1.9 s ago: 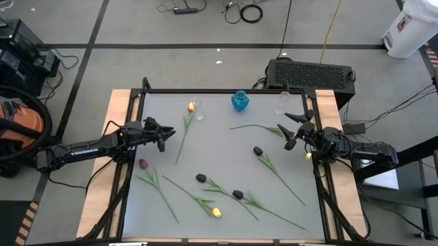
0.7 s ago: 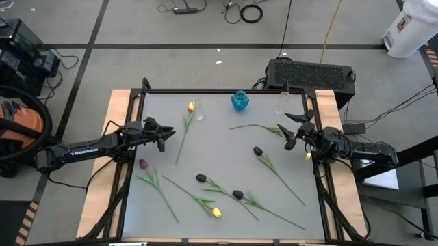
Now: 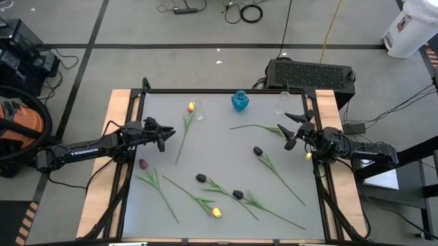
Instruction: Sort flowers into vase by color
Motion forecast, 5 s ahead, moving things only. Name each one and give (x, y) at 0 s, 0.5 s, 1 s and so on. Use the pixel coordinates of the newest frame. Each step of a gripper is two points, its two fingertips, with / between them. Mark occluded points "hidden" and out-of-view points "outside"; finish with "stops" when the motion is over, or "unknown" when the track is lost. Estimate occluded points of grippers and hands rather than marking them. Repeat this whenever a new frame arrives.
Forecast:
robot's right gripper: (278, 124)/(284, 114) (278, 124)/(284, 114) (278, 124)/(284, 114) (278, 124)/(284, 114) (278, 124)/(284, 114) (278, 124)/(284, 114) (278, 123)/(284, 115) (278, 130)/(279, 123) (264, 136)/(267, 129) (262, 150)/(266, 143) (264, 161)/(269, 154)

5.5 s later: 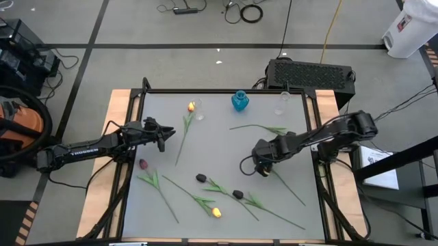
black tulip with green stem: (275, 171) (275, 171) (275, 171) (275, 173) (277, 170) (266, 165) (255, 147) (259, 124) (279, 111) (273, 113) (267, 115)
robot's right gripper: (264, 162)/(269, 155) (263, 163)/(268, 156) (263, 163)/(268, 156) (264, 161)/(266, 159) (264, 160)/(264, 160) (251, 157)/(251, 157) (239, 136)/(239, 136) (253, 117)/(253, 117) (273, 104)/(274, 103) (269, 112)/(269, 112) (263, 110)/(263, 110)

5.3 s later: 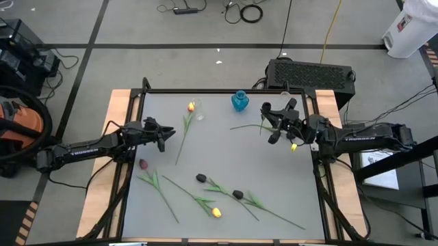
black tulip with green stem: (264, 116) (263, 118) (262, 120) (260, 123) (247, 124) (235, 125) (224, 125) (214, 125) stops
robot's left gripper: (173, 130)/(175, 133) (173, 130)/(175, 133) (174, 127)/(176, 130) (176, 124)/(176, 128) (181, 124)/(181, 132) (187, 124)/(186, 133) (203, 123)/(202, 133) (214, 124)/(213, 134) (217, 125)/(216, 135) (217, 126)/(217, 131) (217, 128)/(217, 128)
robot's right gripper: (262, 111)/(262, 110) (260, 114)/(260, 114) (259, 117)/(259, 117) (259, 118)/(259, 118) (243, 119)/(244, 119) (222, 118)/(222, 117) (211, 118)/(211, 118) (211, 121)/(211, 121) stops

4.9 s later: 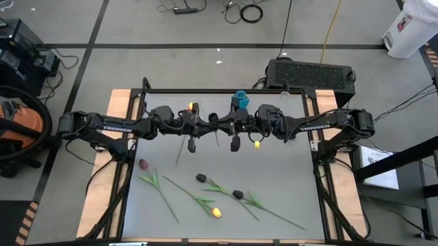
black tulip with green stem: (215, 126) (212, 122) (200, 107) (185, 85) (182, 82) (179, 78) (184, 78) (189, 80) (191, 85) (195, 92) (202, 98)
robot's left gripper: (217, 128)/(217, 128) (216, 123)/(216, 124) (201, 106)/(201, 106) (187, 86)/(187, 86) (184, 82)/(184, 82) (180, 77)/(181, 77) (186, 76)/(186, 77) (191, 79)/(192, 80) (192, 83)/(193, 84) (191, 83)/(194, 88) (189, 88)/(191, 93)
robot's right gripper: (211, 123)/(211, 122) (211, 126)/(211, 120) (213, 126)/(214, 119) (230, 128)/(231, 121) (254, 124)/(256, 118) (257, 128)/(259, 122) stops

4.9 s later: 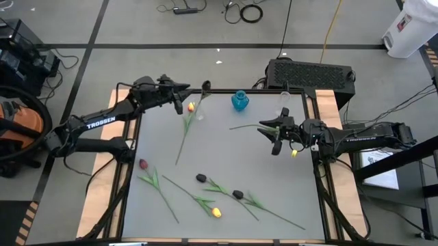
robot's left gripper: (190, 86)/(192, 91) (193, 116)/(194, 123) (189, 139)/(189, 146) stops
robot's right gripper: (257, 129)/(259, 123) (257, 129)/(259, 124) (255, 145)/(255, 139) (253, 167)/(253, 161) (251, 188)/(251, 182) (250, 201)/(252, 195) (253, 204)/(255, 198) (256, 208)/(258, 202) stops

